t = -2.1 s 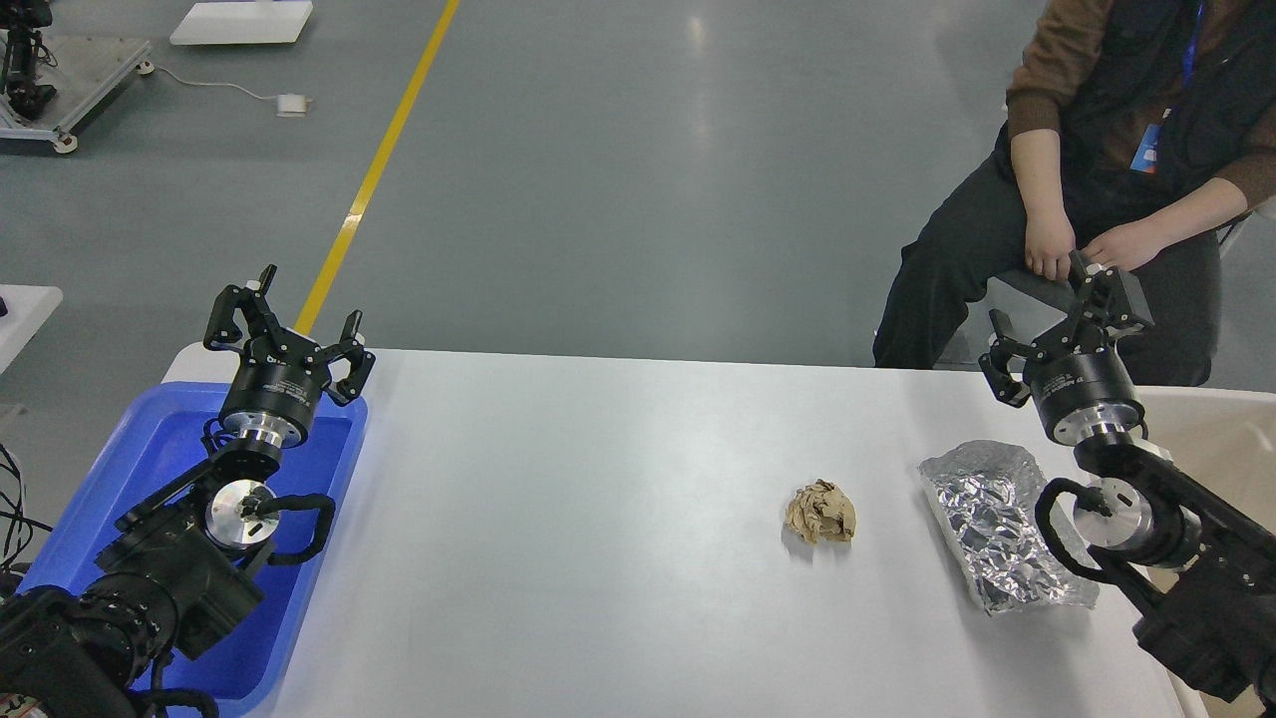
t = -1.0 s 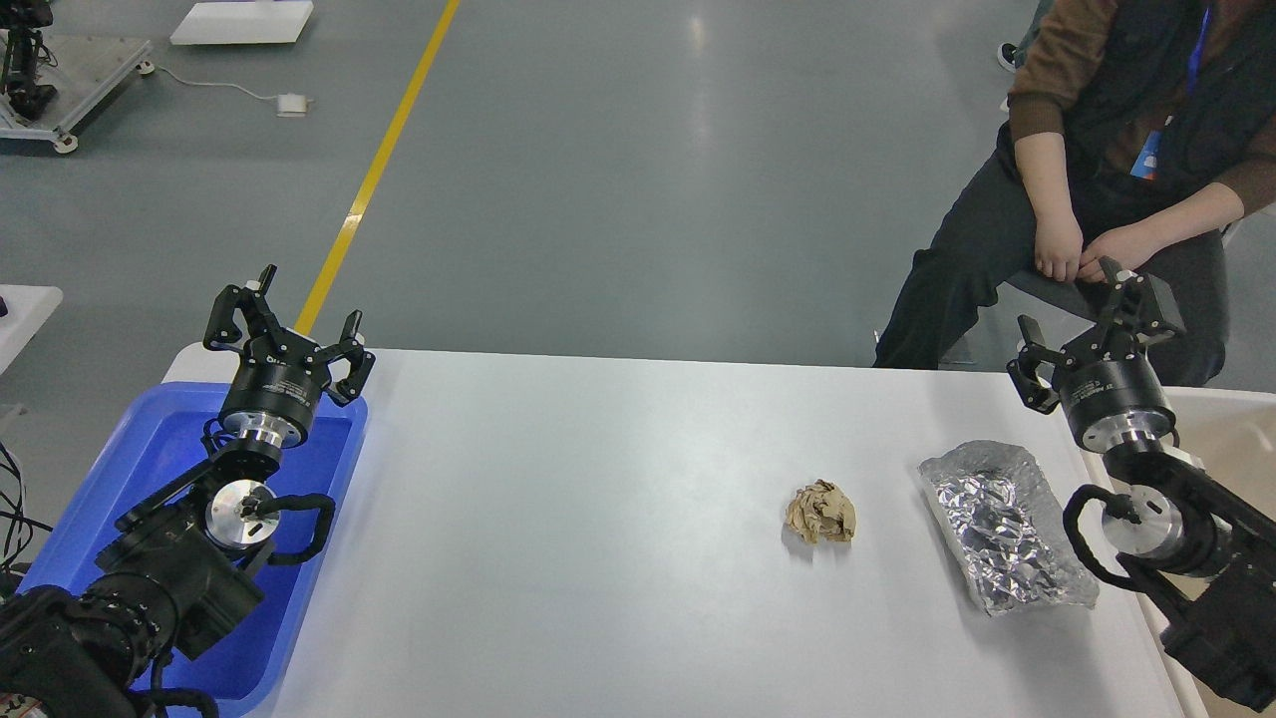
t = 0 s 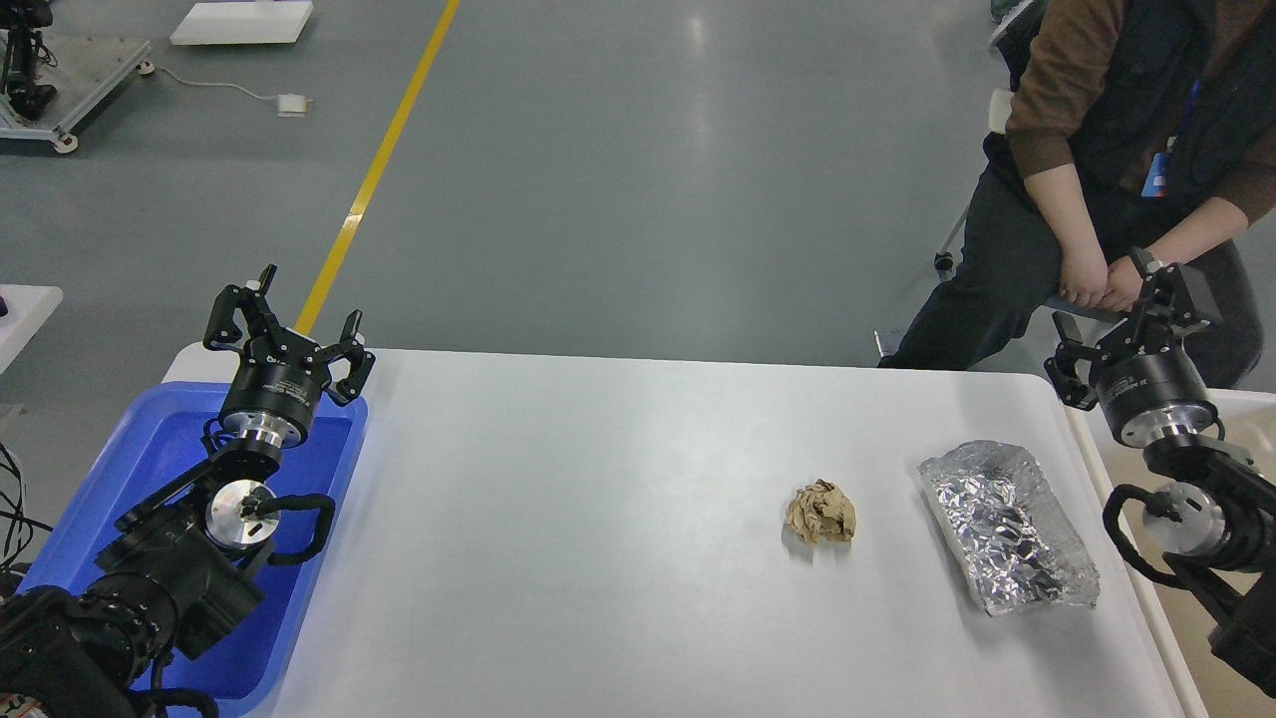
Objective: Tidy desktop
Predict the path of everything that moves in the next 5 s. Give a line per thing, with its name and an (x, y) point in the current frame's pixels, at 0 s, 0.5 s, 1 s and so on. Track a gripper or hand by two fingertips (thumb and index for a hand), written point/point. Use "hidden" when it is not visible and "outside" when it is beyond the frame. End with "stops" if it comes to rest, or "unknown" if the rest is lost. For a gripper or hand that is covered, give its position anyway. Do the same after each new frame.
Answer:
crumpled aluminum foil tray: (1005, 527) (1005, 527) (1005, 527) (1005, 527) (1005, 527) (1005, 527) (1005, 527) (1004, 527) (995, 528) (980, 531) (972, 530)
hand on the left: (1105, 291)/(1095, 307) (1101, 293)/(1089, 309) (1108, 242)/(1095, 259) (1123, 136)/(1107, 156) (1089, 203)/(1077, 223) (1076, 211)/(1062, 231) (1061, 217)/(1044, 235) (1045, 201)/(1031, 219) (1035, 169)/(1022, 186) (1031, 139)/(1019, 157) (1029, 128)/(1018, 146)
hand on the right: (1113, 277)/(1101, 299) (1104, 280)/(1092, 303) (1128, 243)/(1116, 265) (1182, 150)/(1168, 172) (1135, 163)/(1123, 185) (1114, 152)/(1104, 174) (1090, 146)/(1083, 170) (1082, 133)/(1072, 156) (1064, 113)/(1054, 133) (1051, 96)/(1043, 114) (1046, 85)/(1038, 103)
robot's right gripper: (1149, 248)/(1078, 305) (1098, 270)/(1089, 333) (1108, 335)/(1167, 371) (1055, 411)/(1129, 405) (1023, 482)/(1093, 467) (1011, 496)/(1076, 486) (1002, 505)/(1065, 499) (998, 508)/(1054, 502) (1006, 517)/(1031, 513) (1006, 522)/(1014, 521) (1000, 525)/(1000, 525)

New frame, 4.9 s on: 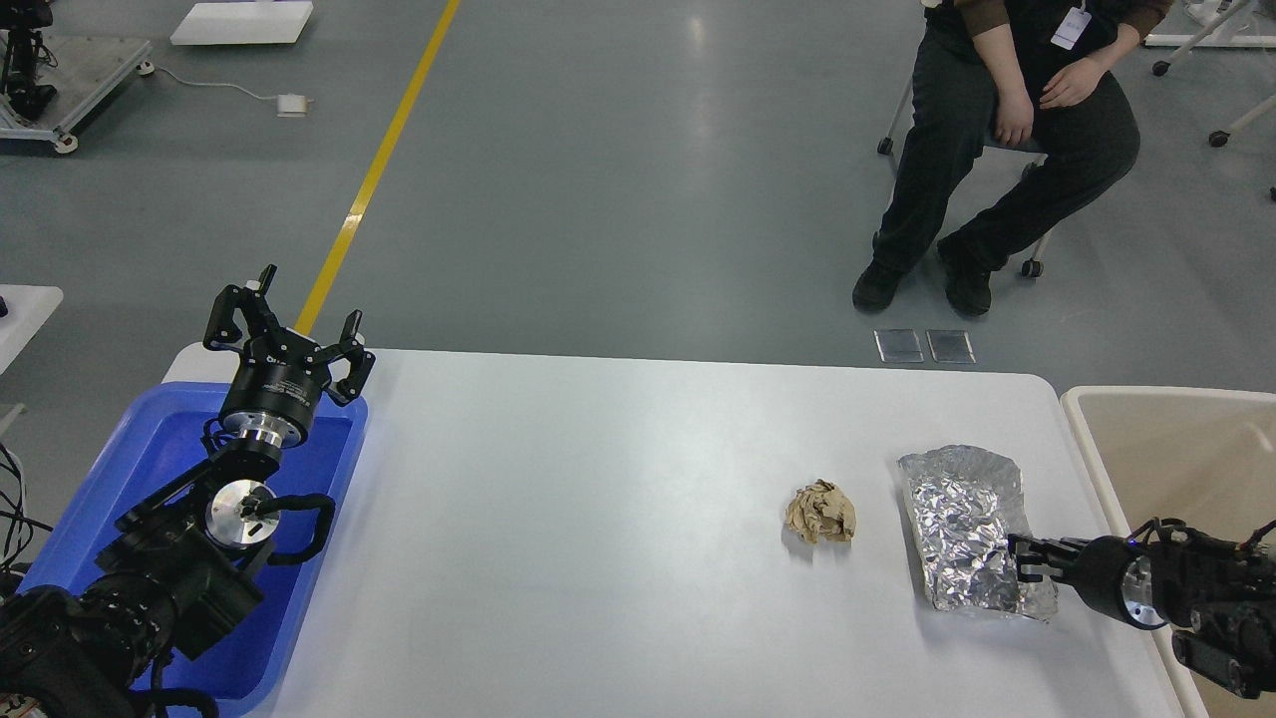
crumpled aluminum foil tray: (973, 533) (979, 494) (1028, 384) (1144, 249) (1257, 203) hidden hidden (1250, 529) (1232, 543) hidden hidden
hand on the left: (1031, 128)/(1019, 146) (1020, 129)/(1010, 145) (1015, 123)/(1005, 139) (1011, 120)/(1001, 134) (1007, 111)/(997, 126) (986, 81)/(974, 99) (931, 59)/(921, 75) (882, 32)/(872, 48) outside outside outside
hand on the right: (1047, 86)/(1039, 104) (1042, 83)/(1034, 100) (1038, 78)/(1030, 94) (1035, 72)/(1027, 90) (1029, 66)/(1021, 83) (987, 80)/(979, 98) (924, 56)/(916, 72) (880, 28)/(872, 45) outside outside outside
robot's right gripper: (1001, 527)/(1001, 527) (1020, 484)/(1020, 484) (1052, 383)/(1052, 383) (1185, 248)/(1185, 248) outside outside outside outside outside outside outside

